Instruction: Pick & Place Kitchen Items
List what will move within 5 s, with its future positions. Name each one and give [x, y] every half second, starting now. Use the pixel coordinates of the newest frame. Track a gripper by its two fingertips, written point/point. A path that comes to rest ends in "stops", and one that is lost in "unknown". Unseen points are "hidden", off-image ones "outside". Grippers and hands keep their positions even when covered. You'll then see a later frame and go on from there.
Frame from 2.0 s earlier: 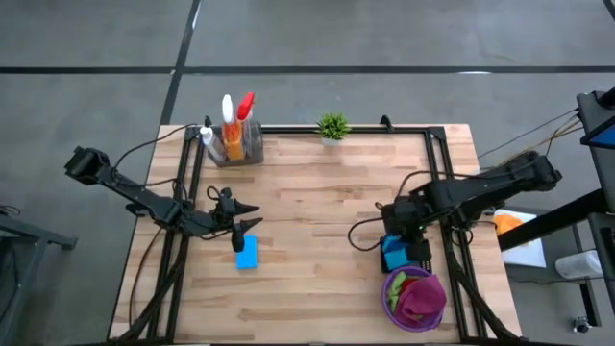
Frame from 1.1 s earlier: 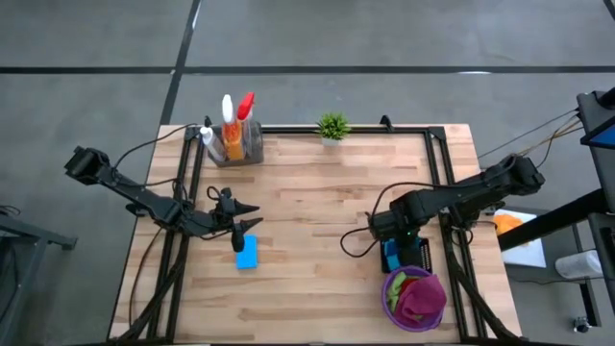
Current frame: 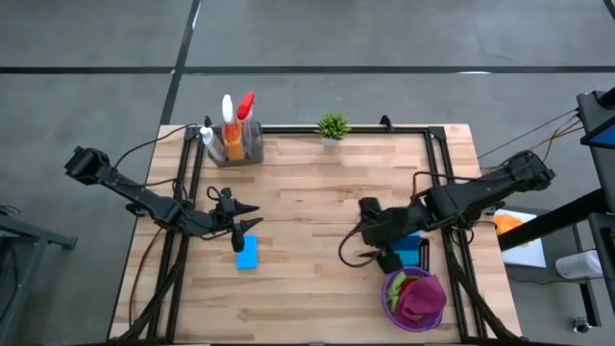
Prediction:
blue sponge: [246, 252] [246, 252] [246, 252] [247, 252] [247, 252] [248, 253] [254, 253] [260, 254] [266, 255] [280, 234] [294, 221]
robot's left gripper: [260, 208]/[263, 219] [262, 228]/[261, 240] [259, 231]/[257, 253] [253, 236]/[250, 262] [244, 230]/[245, 254] [246, 234]/[248, 257] [248, 247]/[248, 260] [248, 253]/[248, 253] [262, 243]/[262, 243] [273, 219]/[273, 219] [280, 210]/[280, 210]
robot's right gripper: [360, 254]/[354, 234] [340, 267]/[331, 247] [348, 275]/[339, 255] [354, 277]/[346, 258] [354, 277]/[346, 257] [354, 277]/[346, 257] [354, 277]/[346, 257] [354, 277]/[347, 257] [342, 281]/[334, 261] [326, 285]/[319, 263] [344, 254]/[342, 231]

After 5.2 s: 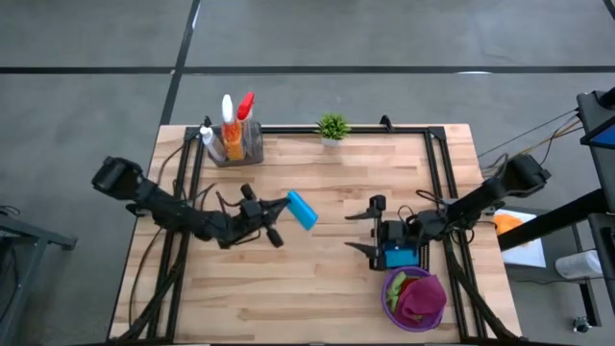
blue sponge: [301, 210] [335, 205] [342, 210] [349, 214] [356, 225] [375, 229] [390, 238] [392, 241] [395, 243] stops
robot's left gripper: [288, 200]/[288, 200] [322, 194]/[322, 194] [330, 197]/[330, 197] [332, 207]/[332, 207] [295, 223]/[295, 223] [286, 224]/[286, 224] stops
robot's right gripper: [345, 241]/[345, 219] [344, 222]/[349, 203] [344, 216]/[350, 199] [347, 209]/[347, 208] [352, 223]/[352, 223] [374, 229]/[374, 229] [390, 239]/[390, 239] [395, 251]/[395, 251] [396, 255]/[396, 255] [397, 259]/[396, 252] [398, 263]/[397, 245]

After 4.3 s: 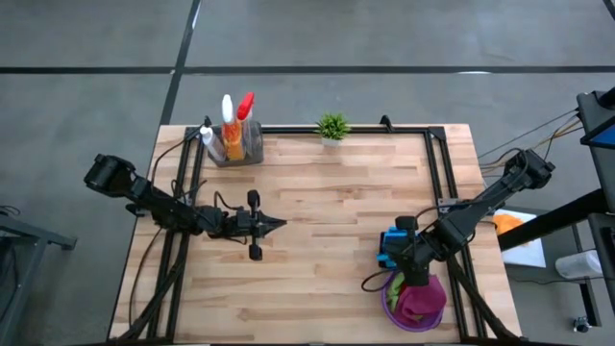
robot's left gripper: [286, 223]/[286, 223] [286, 223]/[286, 223] [286, 223]/[286, 223] [286, 226]/[286, 226] [286, 229]/[286, 229] [283, 198]/[283, 198] [277, 180]/[277, 180] [280, 179]/[280, 179] [271, 194]/[271, 194] [252, 199]/[252, 199] [243, 217]/[243, 217]
robot's right gripper: [396, 256]/[396, 255] [398, 263]/[396, 247] [390, 258]/[388, 239] [371, 269]/[365, 248] [394, 249]/[388, 227] [406, 212]/[406, 190] [410, 202]/[411, 181] [413, 193]/[416, 174] [407, 215]/[405, 196] [410, 212]/[408, 192] [405, 224]/[402, 204]

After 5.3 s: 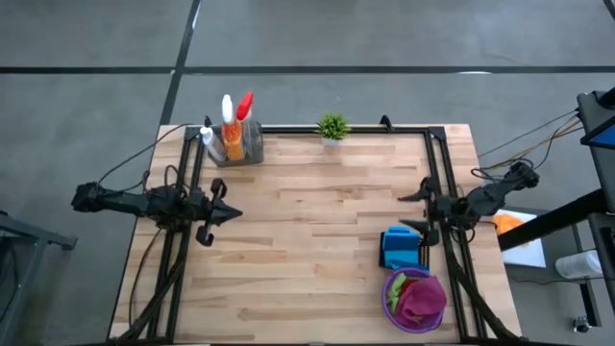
robot's right gripper: [398, 218]/[398, 200] [394, 225]/[392, 207] [389, 225]/[388, 207] stops

